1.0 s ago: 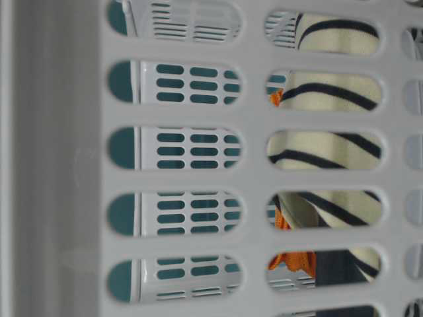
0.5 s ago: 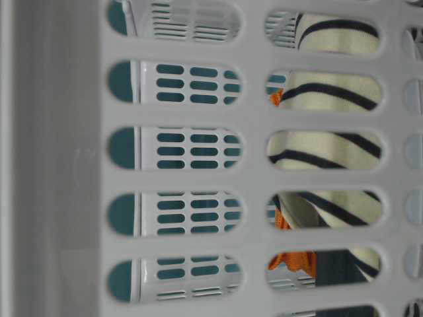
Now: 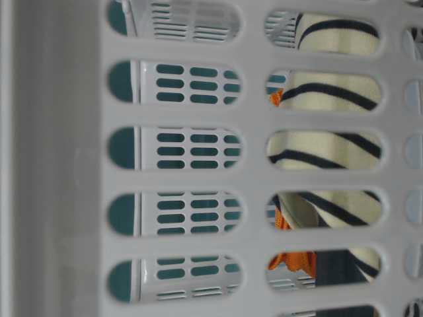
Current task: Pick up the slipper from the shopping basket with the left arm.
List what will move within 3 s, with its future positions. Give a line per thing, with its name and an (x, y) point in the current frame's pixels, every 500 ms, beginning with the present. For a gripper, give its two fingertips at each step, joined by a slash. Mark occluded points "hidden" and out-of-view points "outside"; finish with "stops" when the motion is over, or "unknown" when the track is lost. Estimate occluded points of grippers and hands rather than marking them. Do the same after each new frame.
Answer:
cream slipper with dark stripes: (336, 165) (336, 165) (288, 166) (175, 169) (63, 172) hidden hidden
black robot gripper: outside (209, 158)/(206, 183) (292, 149)/(281, 180) outside outside outside outside

